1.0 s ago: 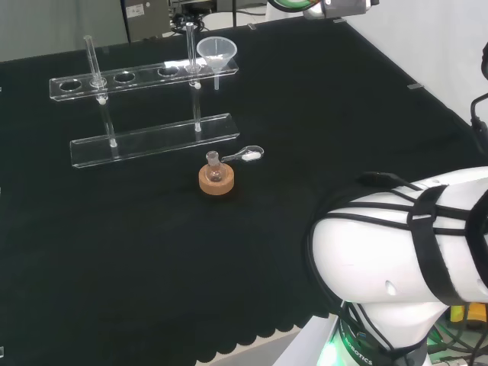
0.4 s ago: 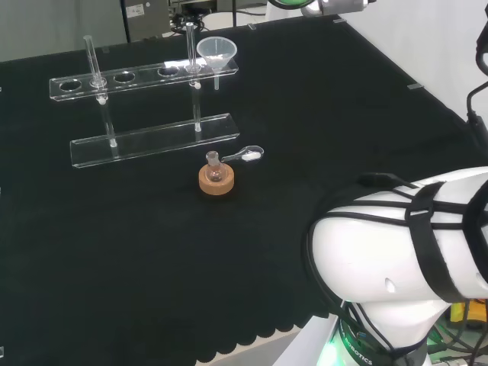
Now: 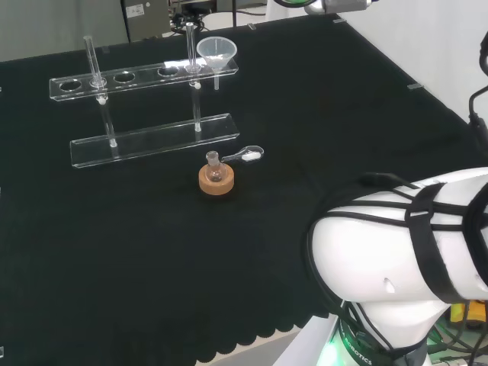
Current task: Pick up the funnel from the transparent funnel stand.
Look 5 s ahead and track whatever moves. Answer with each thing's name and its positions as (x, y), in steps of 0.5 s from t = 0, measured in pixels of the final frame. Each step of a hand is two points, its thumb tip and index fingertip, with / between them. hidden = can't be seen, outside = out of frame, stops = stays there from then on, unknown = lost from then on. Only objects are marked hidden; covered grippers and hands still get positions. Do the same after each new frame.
robot hand: outside outside outside outside (214, 18)/(228, 6) (211, 37)/(222, 16) (206, 49)/(214, 26) (208, 56)/(213, 32) (209, 63)/(212, 37) (210, 68)/(211, 42) (210, 71)/(209, 44)

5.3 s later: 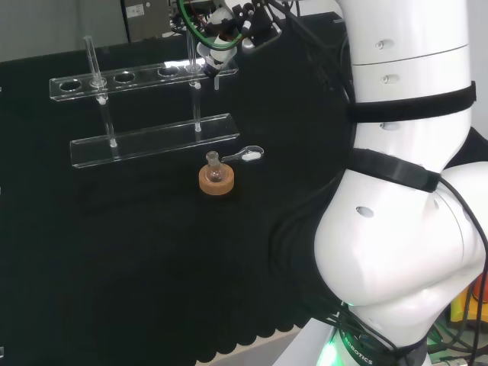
translucent plastic funnel: (217, 56) (217, 56) (217, 56) (217, 57) (217, 58) (217, 58) (217, 58) (217, 48) (219, 30) (225, 10) (236, 13)
robot hand: (210, 73)/(208, 45) (216, 75)/(209, 48) (220, 73)/(210, 50) (219, 74)/(210, 51) (219, 74)/(210, 52) (217, 74)/(210, 52) (217, 71)/(211, 50) (215, 63)/(213, 43) (218, 43)/(216, 24) (223, 24)/(223, 7) (235, 26)/(241, 14)

